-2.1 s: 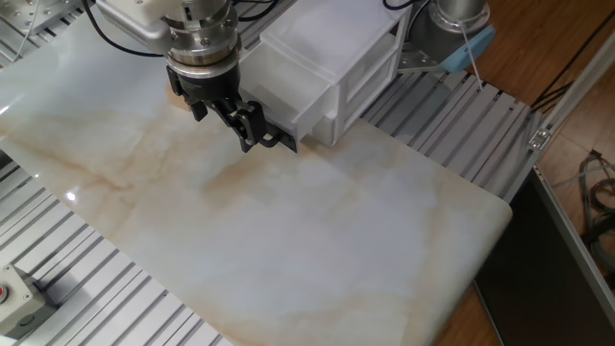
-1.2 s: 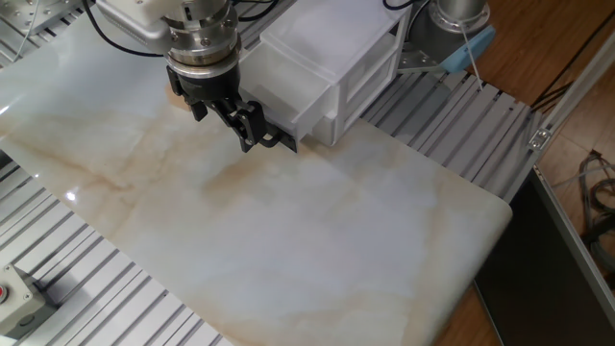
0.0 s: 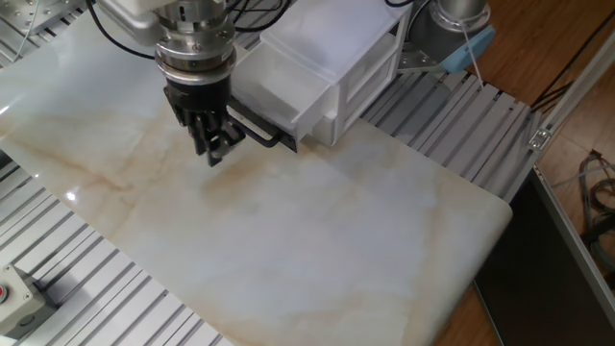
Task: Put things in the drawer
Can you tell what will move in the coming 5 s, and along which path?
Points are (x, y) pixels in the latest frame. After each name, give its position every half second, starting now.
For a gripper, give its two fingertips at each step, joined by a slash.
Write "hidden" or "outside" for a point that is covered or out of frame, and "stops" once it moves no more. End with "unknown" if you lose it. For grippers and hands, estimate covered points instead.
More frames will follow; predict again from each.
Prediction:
gripper: (210, 154)/(210, 154) (208, 159)/(207, 159) (212, 147)/(211, 146) (218, 136)/(217, 135) (222, 129)/(222, 129) (218, 126)/(218, 126) (219, 120)/(218, 120) (212, 121)/(212, 121) (210, 117)/(210, 116) (184, 97)/(184, 96) (164, 76)/(163, 76)

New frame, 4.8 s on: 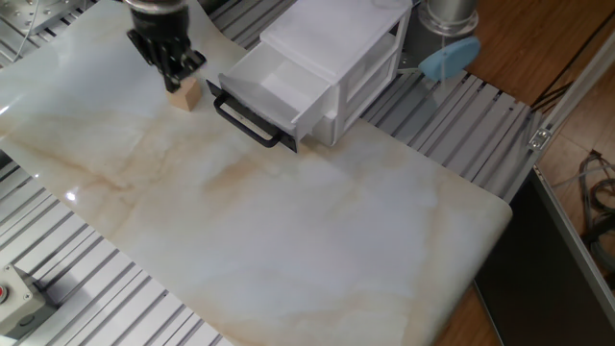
white plastic drawer cabinet: (337, 58) (336, 58) (332, 57) (332, 57) (332, 57) (331, 57) (329, 57) (328, 56) stops
gripper: (173, 86)/(173, 86) (161, 72)/(160, 72) (163, 71)/(162, 71) (165, 66)/(165, 66) (167, 63)/(166, 63) (162, 61)/(156, 57) (161, 69)/(152, 64) (166, 73)/(147, 67) (178, 78)/(151, 71) (182, 81)/(155, 75) (181, 84)/(156, 76)

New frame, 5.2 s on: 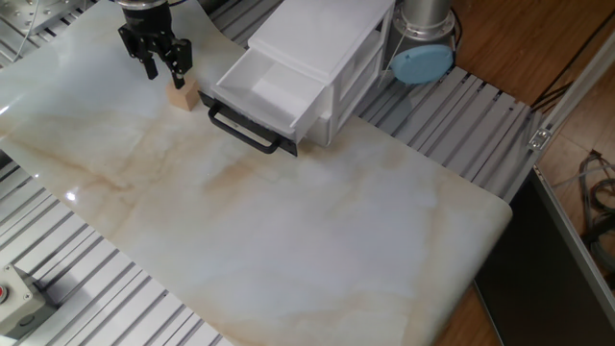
wooden cube: (183, 91) (183, 91) (183, 91) (183, 91) (183, 91) (183, 91) (183, 91) (183, 91) (183, 91) (178, 90) (167, 85)
gripper: (181, 86)/(156, 78) (172, 89)/(151, 80) (166, 88)/(146, 79) (171, 87)/(152, 78) (182, 96)/(160, 86) (186, 95)/(162, 85) (188, 92)/(164, 82) (190, 91)/(166, 81) (191, 93)/(168, 84) (181, 91)/(180, 90) (170, 87)/(169, 87)

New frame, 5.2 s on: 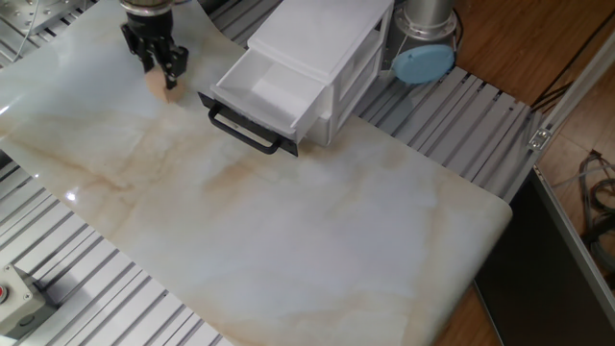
wooden cube: (163, 84) (150, 67) (151, 56) (154, 59) (167, 53) (191, 40) (223, 45) (252, 53) (257, 64) (260, 77) (261, 85)
gripper: (163, 83)/(162, 82) (146, 64)/(146, 64) (151, 52)/(151, 52) (152, 57)/(151, 57) (164, 54)/(163, 54) (192, 37)/(192, 36) (228, 38)/(228, 37) (250, 48)/(250, 48) (257, 62)/(257, 61) (259, 74)/(258, 73) (260, 82)/(259, 81)

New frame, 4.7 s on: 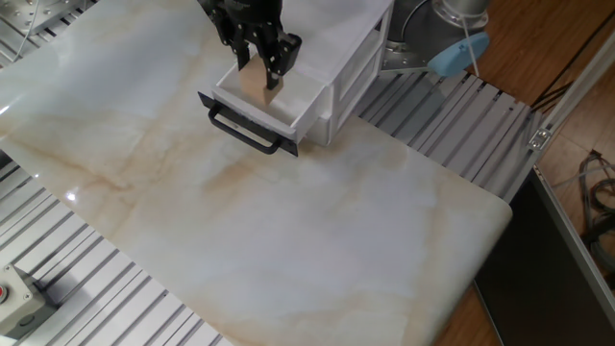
wooden cube: (261, 81) (261, 87) (260, 91) (258, 97) (256, 100) (258, 100) (265, 99) (270, 101) (276, 107) (282, 113) (284, 115)
gripper: (260, 78)/(259, 78) (260, 85)/(259, 84) (259, 91)/(258, 91) (257, 97)/(257, 96) (259, 103)/(248, 96) (264, 104)/(248, 94) (275, 102)/(253, 89) (283, 100)/(257, 85) (286, 98)/(257, 84) (287, 97)/(257, 83) (279, 96)/(257, 85)

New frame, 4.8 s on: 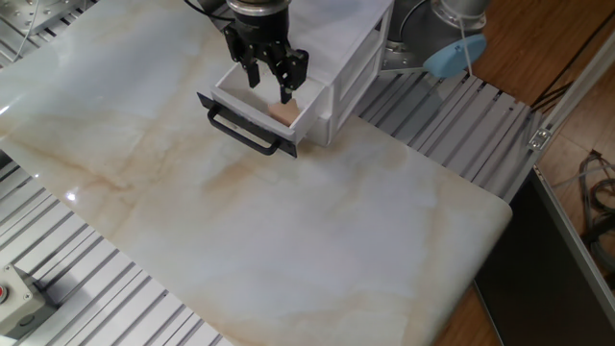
wooden cube: (284, 115) (284, 115) (284, 115) (284, 115) (284, 115) (284, 115) (284, 115) (285, 115) (287, 111) (292, 104) (298, 95)
white drawer with black handle: (264, 102) (264, 102) (264, 102) (264, 102) (264, 102) (264, 102) (264, 102) (265, 101) (267, 98) (272, 90) (278, 82)
gripper: (285, 97)/(258, 84) (274, 94)/(256, 84) (256, 83)/(255, 83) (238, 84)/(238, 84) (224, 105)/(223, 105) (218, 121)/(217, 121) (222, 128)/(221, 127) (229, 127)/(229, 127) (236, 119)/(236, 119) (241, 109)/(241, 109) (246, 101)/(246, 101)

